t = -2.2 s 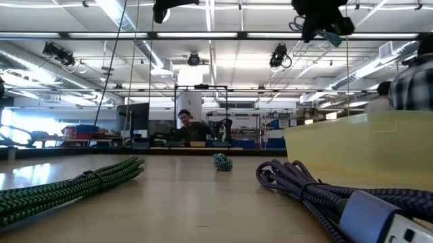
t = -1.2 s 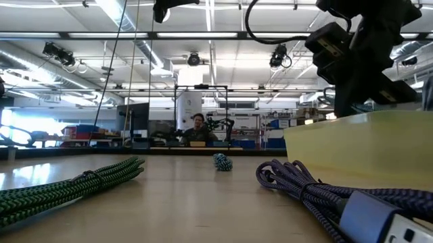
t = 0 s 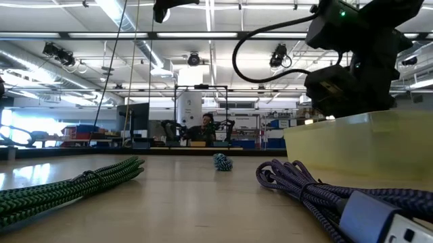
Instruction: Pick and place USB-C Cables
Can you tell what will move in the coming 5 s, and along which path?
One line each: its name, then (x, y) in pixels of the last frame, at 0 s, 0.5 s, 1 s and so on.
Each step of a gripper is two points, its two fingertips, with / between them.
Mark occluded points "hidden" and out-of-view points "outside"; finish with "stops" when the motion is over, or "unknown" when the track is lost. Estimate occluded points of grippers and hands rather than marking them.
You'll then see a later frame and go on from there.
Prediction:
teal braided cable bundle: (223, 162) (223, 162) (223, 162) (223, 162) (223, 162) (226, 162) (233, 162) (238, 162) (241, 162) (259, 163) (269, 163)
robot's left gripper: outside (197, 2)/outside (172, 73)/(183, 66) (186, 120)/(199, 114) (200, 144)/(216, 136) (220, 159)/(236, 149) (226, 163)/(240, 154) (224, 161)/(237, 154) (229, 158)/(252, 143) (246, 169)/(266, 154) (254, 134)/(264, 125)
robot's right gripper: (345, 162)/(347, 163) (327, 151)/(343, 160) (289, 75)/(299, 91) outside/(285, 14) outside/(291, 10) outside/(295, 5) outside/(296, 3) outside/(296, 1) outside/(296, 1) outside outside

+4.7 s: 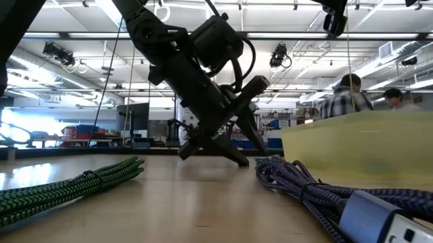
robot's left gripper: (246, 169)/(262, 158) (249, 100)/(257, 91) (214, 84)/(222, 76) (212, 85)/(219, 76) (112, 92)/(119, 89) outside outside outside outside outside (104, 108)/(105, 108)
robot's right gripper: outside outside/(300, 1) outside outside outside outside outside outside outside outside outside

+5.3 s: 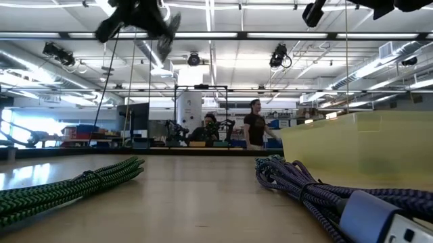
gray braided cable bundle: (168, 38) (187, 21) (206, 5) (211, 1) hidden (283, 61) (323, 52) (372, 81) hidden hidden (365, 166)
robot's left gripper: (171, 38)/(172, 37) outside outside outside outside outside (207, 8)/outside (204, 15)/(207, 3) stops
robot's right gripper: outside outside outside outside outside (225, 37)/(225, 39) (288, 55)/(289, 56) (328, 107)/(330, 108) (346, 143)/(348, 143) (339, 148)/(341, 149) (316, 135)/(330, 143)

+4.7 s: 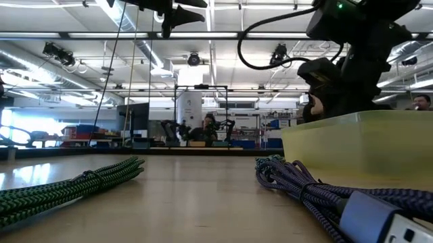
teal braided cable bundle: (269, 163) (269, 163) (269, 163) (269, 163) (269, 163) (270, 162) (269, 162) (268, 162) (268, 162) (268, 162) (311, 163)
translucent yellow plastic bin: (364, 148) (364, 148) (364, 148) (364, 148) (364, 148) (365, 146) (329, 117) (284, 90) (239, 98) (193, 105) (232, 117)
robot's left gripper: (204, 17)/(206, 5) (204, 17)/(206, 5) (204, 18)/(206, 6) (204, 18)/(206, 6) (204, 18)/(206, 6) (201, 23)/(204, 12) (185, 33)/(189, 24) (173, 36)/(177, 27) (158, 37)/(163, 31) (145, 36)/(151, 31) (144, 39)/(150, 34)
robot's right gripper: (324, 142)/(332, 146) (311, 121)/(324, 130) (354, 112)/(366, 119) (386, 116)/(399, 119) (387, 136)/(399, 138) (392, 149)/(393, 149) (364, 139)/(364, 139) (291, 87)/(291, 87) (230, 90)/(230, 90) (213, 120)/(213, 120) (244, 141)/(244, 141)

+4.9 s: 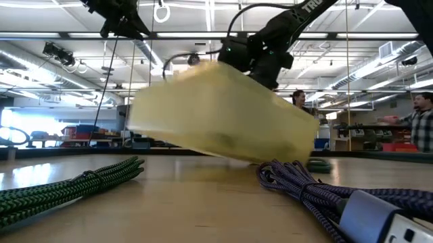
teal braided cable bundle: (308, 164) (322, 161) stops
translucent yellow plastic bin: (225, 116) (253, 120) (256, 110) (230, 114) (227, 96) (224, 77) (226, 91) (230, 113) (235, 132) (242, 139) (244, 142)
robot's right gripper: (233, 140)/(234, 140) (254, 127)/(254, 127) (253, 126)/(253, 126) (238, 123)/(238, 123) (231, 90)/(231, 91) (234, 91)/(234, 91) (213, 115)/(213, 115) (209, 130)/(209, 130) (209, 136)/(209, 136) (211, 146)/(211, 146) (208, 147)/(208, 149)

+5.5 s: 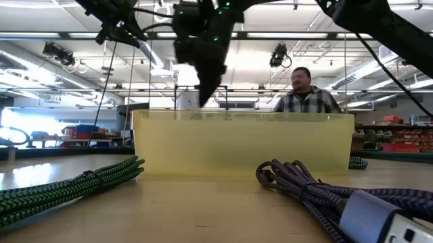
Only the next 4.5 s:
teal braided cable bundle: (319, 162) (319, 162) (319, 162) (319, 162) (319, 162) (319, 162) (317, 162) (318, 162) (323, 162) (319, 123)
translucent yellow plastic bin: (244, 143) (244, 143) (244, 143) (244, 143) (244, 143) (244, 143) (244, 143) (241, 143) (235, 143) (235, 143)
robot's left gripper: (141, 46)/(147, 41) (140, 48)/(146, 42) (139, 49)/(145, 43) (138, 49)/(145, 44) (138, 50)/(144, 44) (138, 50)/(144, 44) (137, 51)/(143, 45) (137, 51)/(143, 45) (137, 51)/(143, 46) (133, 56)/(139, 51)
robot's right gripper: (200, 104)/(201, 106) (250, 73)/(253, 75) (304, 54)/(308, 56) (383, 85)/(387, 86) (372, 119)/(378, 125) (345, 125)/(350, 133) (349, 162)/(357, 169) (343, 167)/(348, 172) (352, 171)/(353, 171) (348, 128)/(349, 128)

